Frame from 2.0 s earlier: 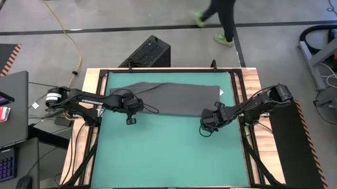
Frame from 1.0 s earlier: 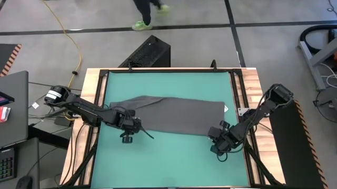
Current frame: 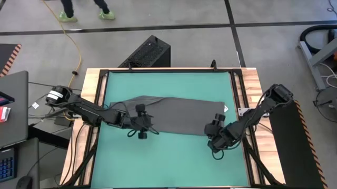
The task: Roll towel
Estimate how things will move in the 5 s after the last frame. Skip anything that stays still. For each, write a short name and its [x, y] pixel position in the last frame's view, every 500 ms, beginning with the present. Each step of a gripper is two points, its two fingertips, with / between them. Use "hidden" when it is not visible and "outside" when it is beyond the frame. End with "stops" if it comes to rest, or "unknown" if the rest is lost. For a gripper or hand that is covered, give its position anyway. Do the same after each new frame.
robot's left gripper: [153, 118]/[153, 124] [134, 118]/[134, 119] [129, 122]/[129, 122] [124, 120]/[124, 120] [119, 118]/[119, 118] [118, 118]/[118, 118] [118, 118]/[118, 118] [118, 119]/[118, 119] [119, 120]/[119, 120] [119, 112]/[119, 112] [122, 111]/[122, 111]
robot's right gripper: [207, 131]/[209, 125] [205, 130]/[207, 123] [168, 116]/[169, 109] [142, 115]/[140, 109] [127, 115]/[125, 109] [130, 112]/[128, 106] [133, 99]/[133, 93] [128, 104]/[127, 99] [127, 105]/[126, 102] [133, 116]/[133, 114] [138, 124]/[138, 124]

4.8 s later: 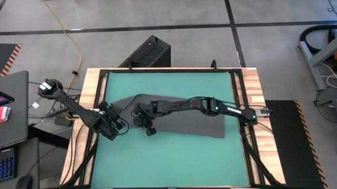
robot's left gripper: [121, 110]/[121, 110] [122, 111]/[122, 111] [121, 106]/[121, 106] [127, 104]/[127, 104] [126, 105]/[126, 105] [119, 93]/[119, 93] [129, 93]/[129, 93] [134, 116]/[134, 116] [124, 122]/[124, 122] [128, 104]/[128, 104] [153, 110]/[153, 110]
robot's right gripper: [138, 126]/[138, 125] [138, 123]/[138, 122] [138, 122]/[138, 122] [139, 124]/[139, 124] [139, 124]/[139, 123] [140, 125]/[140, 124] [149, 122]/[149, 121] [184, 120]/[184, 119] [192, 127]/[192, 127] [189, 123]/[189, 123] [189, 123]/[189, 122]

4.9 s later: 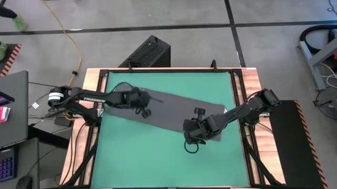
gray towel: [165, 113] [165, 112] [161, 115] [153, 120] stops
robot's left gripper: [149, 103]/[149, 103] [162, 117]/[162, 117] [149, 126]/[149, 126] [140, 116]/[140, 116] [154, 137]/[154, 138] [169, 154]/[166, 158] [186, 161]/[182, 164] [185, 156]/[182, 161] [179, 161]/[179, 161] [175, 156]/[175, 156] [174, 153]/[174, 153]
robot's right gripper: [189, 122]/[189, 122] [189, 126]/[189, 125] [187, 128]/[187, 127] [174, 123]/[174, 121] [188, 148]/[187, 145] [194, 159]/[192, 151] [203, 168]/[201, 159] [207, 173]/[205, 164] [201, 159]/[200, 150] [197, 156]/[195, 149] [196, 154]/[194, 147]

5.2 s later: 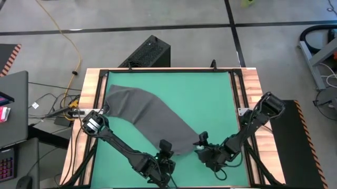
gray towel: [151, 119] [151, 119] [151, 119] [151, 121] [152, 134] [147, 153] [145, 149] [145, 145] [145, 141] stops
robot's left gripper: [174, 152]/[174, 152] [172, 151]/[172, 151] [172, 151]/[172, 151] [173, 153]/[173, 153] [178, 173]/[178, 173] outside [144, 176]/[144, 176] [141, 173]/[141, 173] [151, 157]/[151, 157] [158, 140]/[158, 140] [127, 158]/[127, 158]
robot's right gripper: [194, 151]/[193, 144] [194, 147]/[194, 141] [195, 141]/[195, 136] [194, 137]/[194, 136] [201, 153]/[201, 153] [190, 182]/[190, 181] [169, 150]/[169, 149] [162, 134]/[162, 134] [165, 124]/[165, 123] [169, 116]/[169, 115] [169, 118]/[169, 117]

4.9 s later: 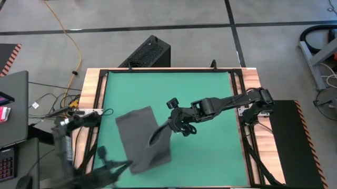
gray towel: [145, 140] [149, 138] [147, 137] [147, 137] [146, 136] [144, 136] [143, 134] stops
robot's left gripper: [133, 161]/[133, 161] [133, 140]/[133, 140] [160, 140]/[161, 144] [161, 135]/[164, 139] [146, 147]/[147, 150] [142, 156]/[142, 156] [142, 153]/[142, 154] [140, 152]/[140, 152] stops
robot's right gripper: [169, 118]/[169, 118] [168, 119]/[168, 118] [168, 119]/[168, 118] [169, 118]/[169, 117] [149, 114]/[148, 114] [141, 109]/[141, 108] [141, 109]/[139, 103] [149, 93]/[147, 83] [173, 117]/[169, 111] [172, 122]/[168, 117] [171, 117]/[170, 115]

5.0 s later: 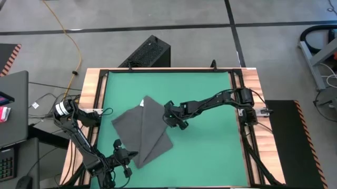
robot's left gripper: [139, 154]/[139, 154] [139, 153]/[139, 153] [139, 156]/[139, 156] [136, 164]/[136, 164] [136, 168]/[136, 168] [136, 168]/[136, 168] [136, 168]/[136, 169] [134, 149]/[134, 149] [134, 133]/[135, 136] [138, 139]/[139, 142] [140, 142]/[141, 144]
robot's right gripper: [171, 117]/[170, 115] [159, 117]/[159, 117] [144, 117]/[144, 117] [134, 118]/[134, 118] [129, 118]/[129, 117] [126, 116]/[126, 115] [124, 118]/[123, 116] [150, 122]/[147, 118] [180, 127]/[177, 123] [162, 143]/[162, 142] [165, 150]/[165, 150]

